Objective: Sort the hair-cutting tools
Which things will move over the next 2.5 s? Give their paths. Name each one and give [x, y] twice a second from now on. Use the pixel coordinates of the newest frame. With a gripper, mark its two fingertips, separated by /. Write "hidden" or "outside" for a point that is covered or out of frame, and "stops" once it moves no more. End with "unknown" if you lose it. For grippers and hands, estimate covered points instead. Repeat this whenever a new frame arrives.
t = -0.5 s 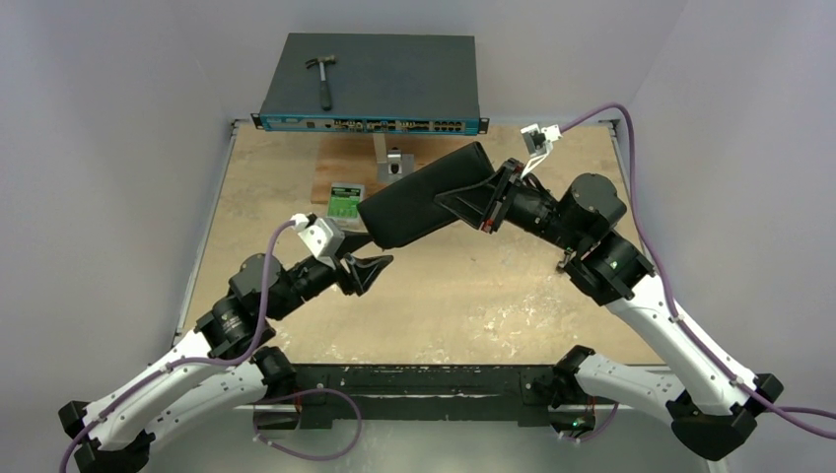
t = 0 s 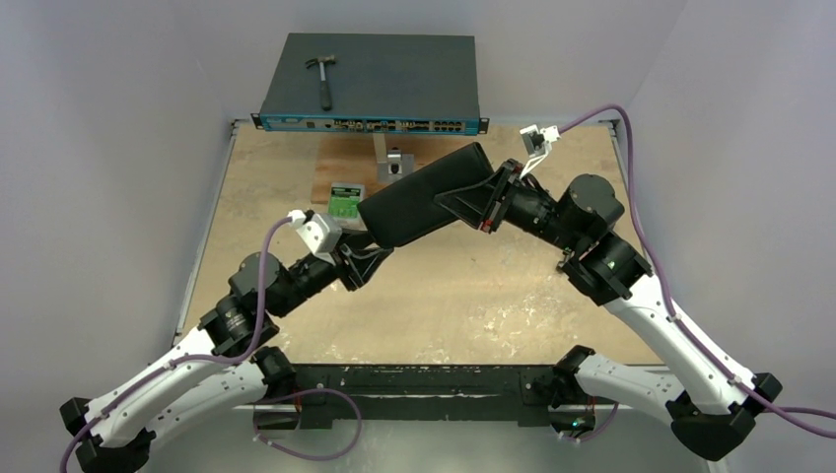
black zippered case: [426, 195] [426, 193] [425, 215] [426, 255] [429, 266] [431, 272]
robot's left gripper: [383, 233]/[393, 245] [386, 239]/[387, 240] [366, 238]/[367, 239] [278, 221]/[326, 227] [306, 267]/[346, 265] [305, 279]/[344, 270]
robot's right gripper: [438, 195]/[441, 193] [438, 194]/[441, 192] [437, 214]/[440, 211] [434, 253]/[438, 252] [434, 265]/[438, 265] [443, 255]/[472, 260]

